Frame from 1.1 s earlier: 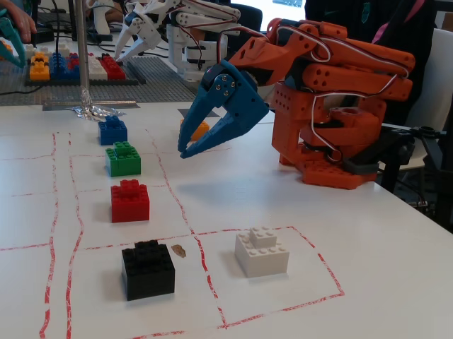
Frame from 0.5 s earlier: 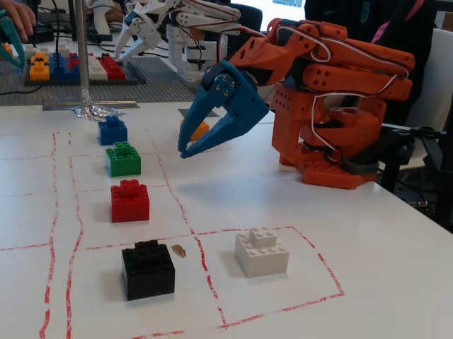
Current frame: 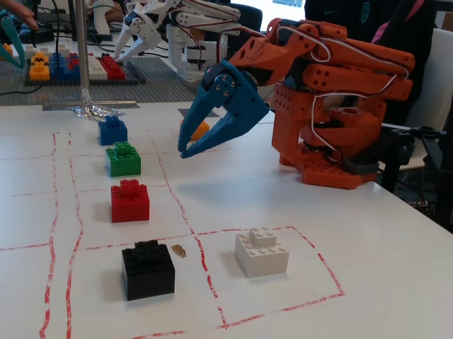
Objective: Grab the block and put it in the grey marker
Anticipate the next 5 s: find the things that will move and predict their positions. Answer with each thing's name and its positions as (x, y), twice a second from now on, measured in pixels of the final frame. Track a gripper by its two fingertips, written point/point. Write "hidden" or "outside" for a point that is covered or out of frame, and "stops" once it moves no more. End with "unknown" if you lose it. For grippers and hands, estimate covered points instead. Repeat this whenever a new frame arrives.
green block: (123, 160) (123, 160) (123, 160) (123, 160) (123, 160) (123, 160) (123, 160) (123, 160) (134, 158) (153, 114) (176, 76)
gripper: (189, 157)/(189, 157) (189, 157)/(189, 157) (189, 157)/(189, 157) (197, 152)/(197, 152) (191, 136)/(190, 135) (169, 138)/(157, 124) (160, 147)/(142, 127) (156, 164)/(142, 144) (151, 171)/(143, 161) (164, 117)/(156, 109) (191, 89)/(187, 83)

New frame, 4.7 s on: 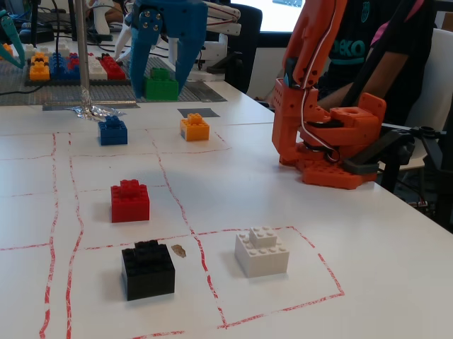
green block: (161, 85) (185, 69) (191, 80) (198, 93) (202, 104) stops
gripper: (179, 102)/(171, 95) (199, 86)/(196, 80) (205, 96)/(202, 89) (210, 105)/(204, 97) (211, 113)/(204, 104) (229, 117)/(212, 108) (225, 91)/(208, 85) (210, 128)/(199, 120) (156, 98)/(156, 98) (186, 155)/(186, 155) (183, 150)/(183, 150)

